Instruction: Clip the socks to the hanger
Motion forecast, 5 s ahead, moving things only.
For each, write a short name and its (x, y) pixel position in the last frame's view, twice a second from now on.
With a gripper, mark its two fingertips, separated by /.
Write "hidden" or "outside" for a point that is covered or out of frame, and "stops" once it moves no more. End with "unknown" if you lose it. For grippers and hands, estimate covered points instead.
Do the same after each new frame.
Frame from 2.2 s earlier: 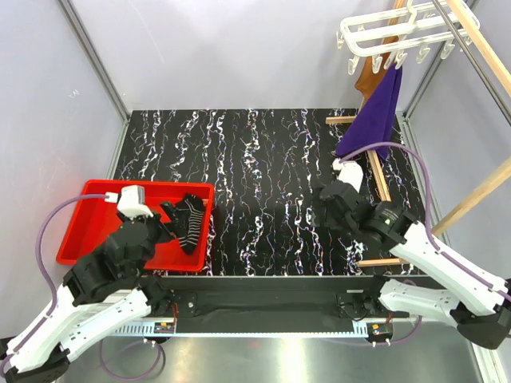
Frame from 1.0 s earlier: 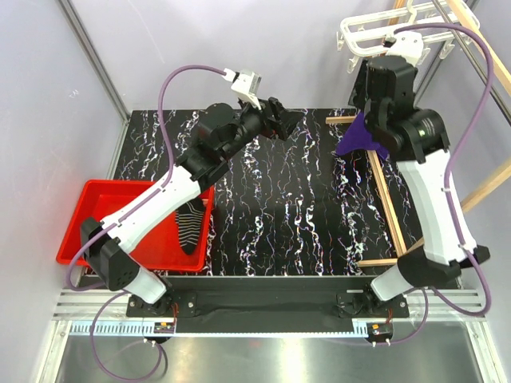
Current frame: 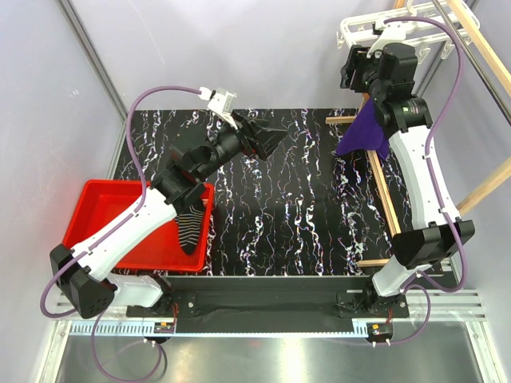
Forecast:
orange-brown cloth: (374, 70) (374, 70) (374, 70) (376, 71) (377, 72) (377, 73) (377, 73) (377, 73) (377, 74) (375, 79) (373, 85)
robot's left gripper: (269, 123)/(287, 131) (275, 126)/(291, 134) (291, 117)/(310, 126) (318, 97)/(340, 109) (315, 107)/(336, 120) (309, 109)/(331, 121) (307, 113)/(328, 125) (305, 114)/(326, 125) (293, 116)/(313, 124) (218, 156)/(239, 153) (172, 206)/(192, 193)
robot's right gripper: (344, 69)/(364, 70) (343, 77)/(362, 76) (346, 68)/(369, 68) (362, 65)/(384, 68) (353, 76)/(371, 77) (352, 68)/(369, 66) (349, 68)/(363, 67) (349, 65)/(359, 64) (353, 62)/(353, 62) (359, 71)/(359, 71) (361, 73)/(361, 73)

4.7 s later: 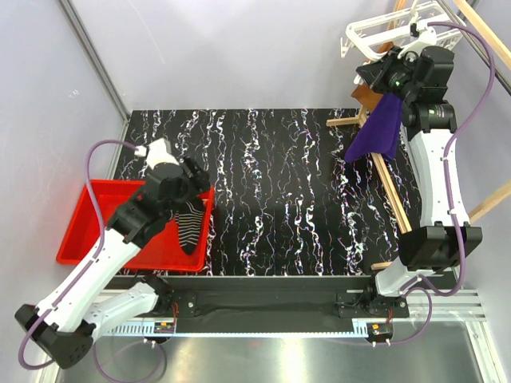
black striped sock: (189, 223) (189, 223) (189, 223) (189, 223) (189, 223) (189, 223) (188, 223) (187, 214) (227, 172) (285, 132) (333, 119)
white clip hanger: (406, 32) (410, 37) (412, 37) (412, 37) (414, 38) (413, 38) (414, 38) (414, 39) (414, 40) (408, 41) (405, 43)
robot's left gripper: (187, 183)/(208, 174) (164, 212)/(176, 203) (178, 209)/(186, 202) (185, 208)/(192, 201) (188, 204)/(195, 197) (188, 203)/(193, 198) (188, 199)/(188, 199) (181, 192)/(181, 192) (217, 153)/(217, 153) (289, 108)/(289, 108) (328, 93)/(328, 93)
robot's right gripper: (362, 71)/(362, 71) (360, 74)/(360, 74) (359, 76)/(360, 76) (359, 77)/(359, 77) (359, 77)/(359, 77) (358, 77)/(359, 77) (357, 78)/(358, 78) (357, 77)/(357, 77) (355, 77)/(355, 77) (350, 77)/(350, 77) (346, 80)/(346, 80)

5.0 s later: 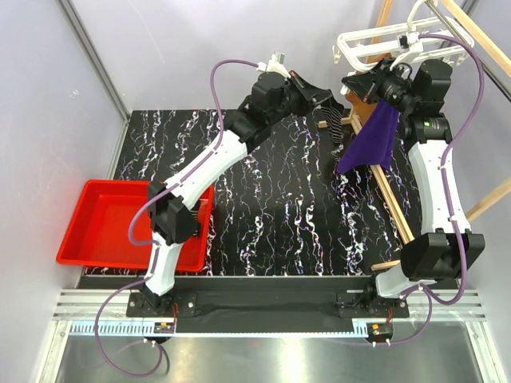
black striped sock: (333, 119) (335, 110) (335, 106) (337, 111) (334, 113) (333, 113) (333, 111) (333, 109) (339, 107) (351, 107) (344, 109)
robot's left gripper: (329, 93)/(329, 93) (334, 83)/(334, 83) (337, 82)/(337, 82) (340, 84)/(340, 84) (338, 87)/(338, 87) (341, 86)/(341, 86) (339, 84)/(339, 84) (331, 89)/(337, 69) (313, 120)/(325, 102) (272, 158)/(288, 153) (214, 197)/(231, 196)
robot's right gripper: (346, 80)/(346, 80) (345, 81)/(345, 81) (344, 81)/(344, 81) (344, 82)/(344, 82) (344, 82)/(345, 82) (345, 83)/(345, 83) (340, 85)/(355, 82) (340, 84)/(361, 85) (343, 82)/(365, 86) (355, 89)/(375, 93) (352, 112)/(373, 122)

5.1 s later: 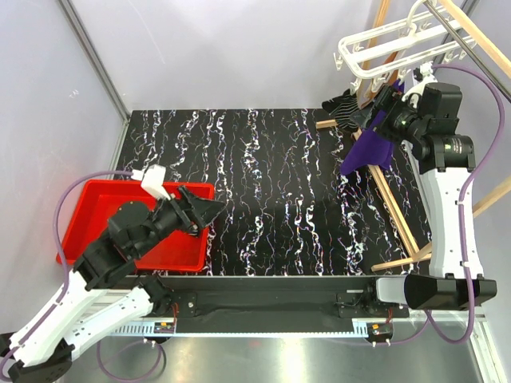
black striped sock: (343, 110) (342, 109) (350, 110) (348, 107) (347, 108) (344, 107) hidden (355, 109) (355, 108) (362, 107) (391, 114)
orange-brown cloth: (377, 86) (375, 85) (375, 86) (375, 87) (375, 87) hidden (375, 86) (377, 85) (377, 85) (382, 85) (365, 85)
robot's left gripper: (209, 205)/(225, 203) (226, 193)/(244, 189) (263, 124)/(280, 126) (290, 96)/(305, 103) (292, 103)/(304, 109) (265, 96)/(279, 100) (234, 88)/(249, 92) (230, 89)/(244, 93) (230, 89)/(244, 92) (233, 89)/(246, 93) (239, 90)/(250, 94)
robot's right gripper: (352, 116)/(373, 126) (354, 116)/(374, 126) (363, 96)/(382, 105) (380, 82)/(392, 85) (370, 80)/(380, 82) (325, 73)/(342, 73) (306, 72)/(329, 72) (318, 60)/(344, 62) (321, 57)/(344, 60) (336, 72)/(361, 76) (358, 82)/(383, 89)

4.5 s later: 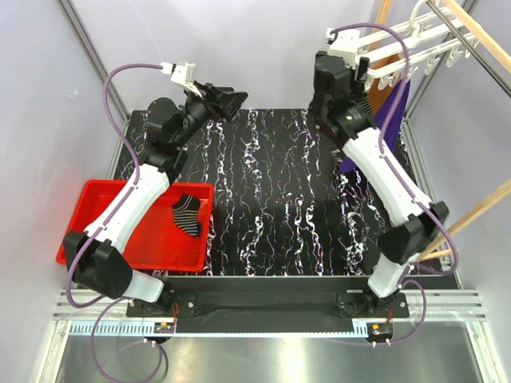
black striped sock: (362, 107) (391, 114) (412, 120) hidden (363, 114) (348, 109) (346, 110) (345, 111) (348, 111) hidden hidden
orange-brown cloth: (382, 85) (365, 85) (353, 86) (357, 86) (369, 87) (373, 87) (377, 85) (382, 82) (384, 81) (381, 82) (378, 84)
robot's left gripper: (233, 89)/(246, 93) (239, 90)/(250, 94) (240, 90)/(251, 94) (240, 90)/(251, 94) (240, 91)/(251, 95) (241, 92)/(252, 95) (241, 92)/(252, 96) (244, 97)/(255, 99) (244, 96)/(255, 99) (246, 95)/(257, 99) (295, 90)/(310, 100)
robot's right gripper: (336, 72)/(361, 76) (358, 82)/(383, 89) (361, 89)/(385, 95) (359, 90)/(377, 93) (355, 87)/(372, 90) (341, 87)/(361, 88) (327, 75)/(349, 76) (318, 67)/(341, 69) (326, 64)/(346, 67) (327, 68)/(347, 72) (343, 70)/(366, 75)

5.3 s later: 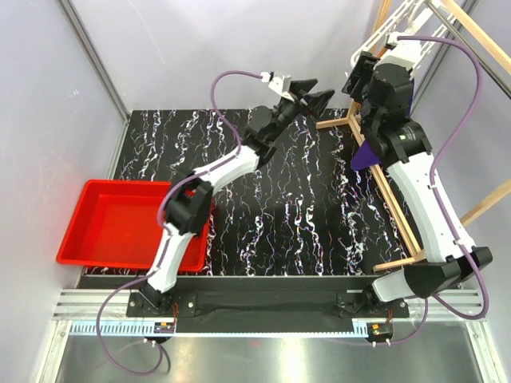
black striped sock: hidden (374, 121) (372, 123) (370, 121) hidden hidden hidden (352, 114) (349, 111) (352, 115) (357, 116)
robot's left gripper: (316, 81)/(333, 90) (340, 81)/(357, 98) (350, 79)/(365, 96) (351, 80)/(359, 89) (352, 83)/(355, 85) (352, 83)/(354, 86) (347, 89)/(352, 93) (331, 73)/(346, 81) (338, 83)/(353, 90) (350, 110)/(364, 119) (344, 112)/(357, 121)
robot's right gripper: (355, 72)/(377, 78) (348, 77)/(370, 83) (347, 78)/(369, 83) (343, 81)/(364, 85) (336, 85)/(356, 88) (339, 86)/(359, 92) (346, 81)/(368, 87) (363, 81)/(384, 90) (360, 90)/(381, 97) (330, 80)/(349, 84) (349, 85)/(364, 89)

